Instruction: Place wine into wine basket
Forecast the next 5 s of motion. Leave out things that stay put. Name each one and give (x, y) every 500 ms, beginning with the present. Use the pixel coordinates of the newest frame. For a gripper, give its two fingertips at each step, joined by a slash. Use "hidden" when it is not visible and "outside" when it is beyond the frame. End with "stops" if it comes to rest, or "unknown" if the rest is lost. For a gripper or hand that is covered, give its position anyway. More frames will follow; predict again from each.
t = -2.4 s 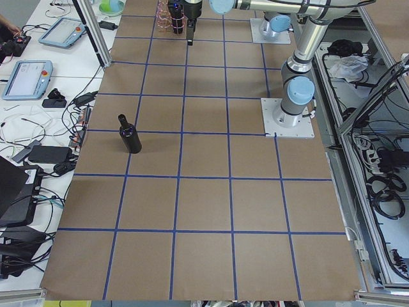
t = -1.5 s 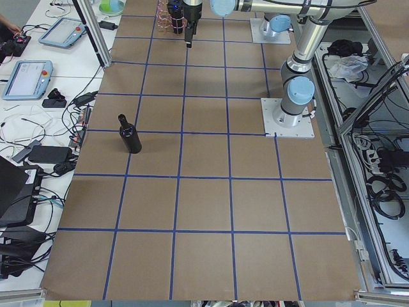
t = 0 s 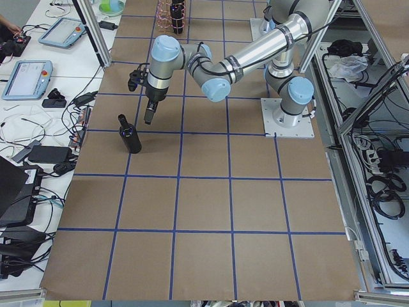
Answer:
dark wine bottle: (130, 136) (130, 136) (130, 136) (130, 136) (130, 136) (130, 136) (130, 136) (130, 134) (129, 133) (144, 108) (159, 82)
robot's left gripper: (148, 123)/(154, 108) (138, 124)/(144, 109) (130, 127)/(137, 112) (121, 125)/(129, 110) (118, 125)/(126, 110) (118, 126)/(125, 112) (119, 125)/(124, 115) (120, 124)/(123, 118) (120, 119)/(123, 114) (131, 100)/(134, 94) (152, 65)/(154, 60)

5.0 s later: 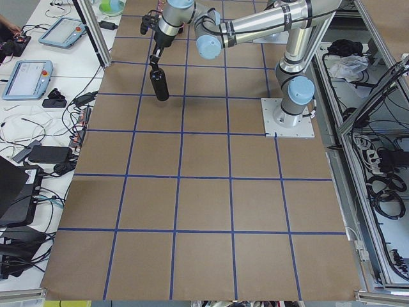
dark wine bottle: (158, 82) (175, 70) (190, 58) (189, 61) (185, 62) (183, 64) (184, 64) (186, 65) stops
robot's left gripper: (152, 66)/(153, 61) (174, 42)/(175, 38) (188, 42)/(188, 38) (187, 42)/(187, 39) (180, 47)/(179, 43) (179, 46)/(179, 42) (181, 46)/(181, 43) (184, 48)/(184, 44) (184, 48)/(184, 45) (184, 50)/(184, 44) (184, 49)/(184, 41)

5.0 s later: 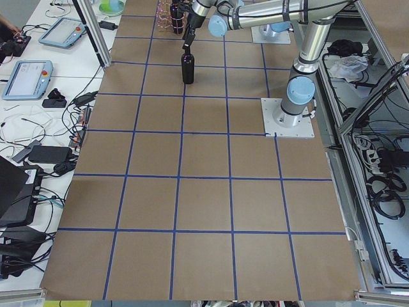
robot's left gripper: (184, 49)/(184, 41) (183, 40)/(182, 30) (180, 53)/(180, 39) (184, 59)/(185, 45) (184, 66)/(185, 52) (187, 69)/(187, 55) (189, 71)/(189, 57) stops
robot's right gripper: outside outside outside outside (186, 21)/(188, 12) (188, 38)/(191, 29) (188, 46)/(191, 37) (186, 52)/(189, 43) (187, 54)/(189, 46) (188, 55)/(189, 49) (189, 55)/(190, 51)

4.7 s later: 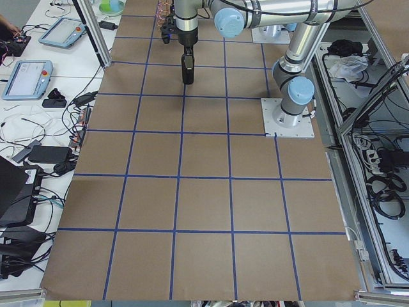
robot's left gripper: (190, 73)/(190, 58) (190, 73)/(190, 59) (190, 73)/(190, 59) (190, 73)/(190, 59) (190, 67)/(188, 53) (194, 47)/(191, 35) (196, 41)/(195, 28) stops
robot's right gripper: (188, 54)/(189, 51) (188, 54)/(189, 51) (184, 39)/(184, 35) (184, 20)/(184, 16) outside outside outside outside outside outside outside

